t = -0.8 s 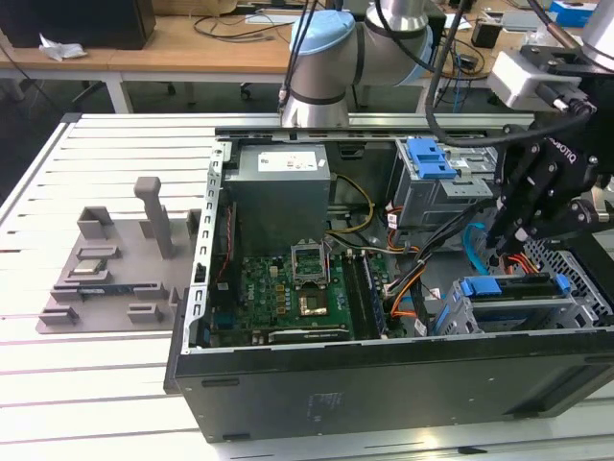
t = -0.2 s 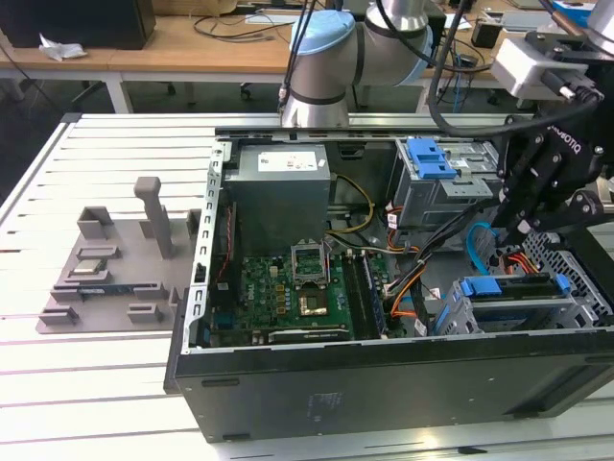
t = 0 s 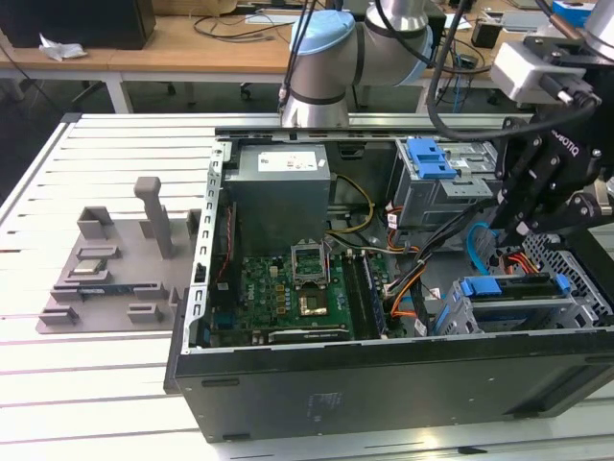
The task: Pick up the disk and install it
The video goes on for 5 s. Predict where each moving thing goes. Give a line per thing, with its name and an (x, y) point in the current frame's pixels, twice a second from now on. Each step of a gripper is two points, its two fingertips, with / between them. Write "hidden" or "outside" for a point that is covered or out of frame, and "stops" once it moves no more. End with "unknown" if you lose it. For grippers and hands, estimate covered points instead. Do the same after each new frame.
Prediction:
blue SATA cable: (479, 246) (477, 247) (479, 247) (480, 247) (481, 250) (488, 253) (491, 255) stops
gripper: (497, 227)/(506, 242) (493, 232)/(502, 247) (493, 232)/(502, 247) (496, 237)/(499, 242) (498, 242)/(501, 247) (507, 259)/(510, 264) (514, 267)/(517, 272) (516, 270)/(519, 274) stops

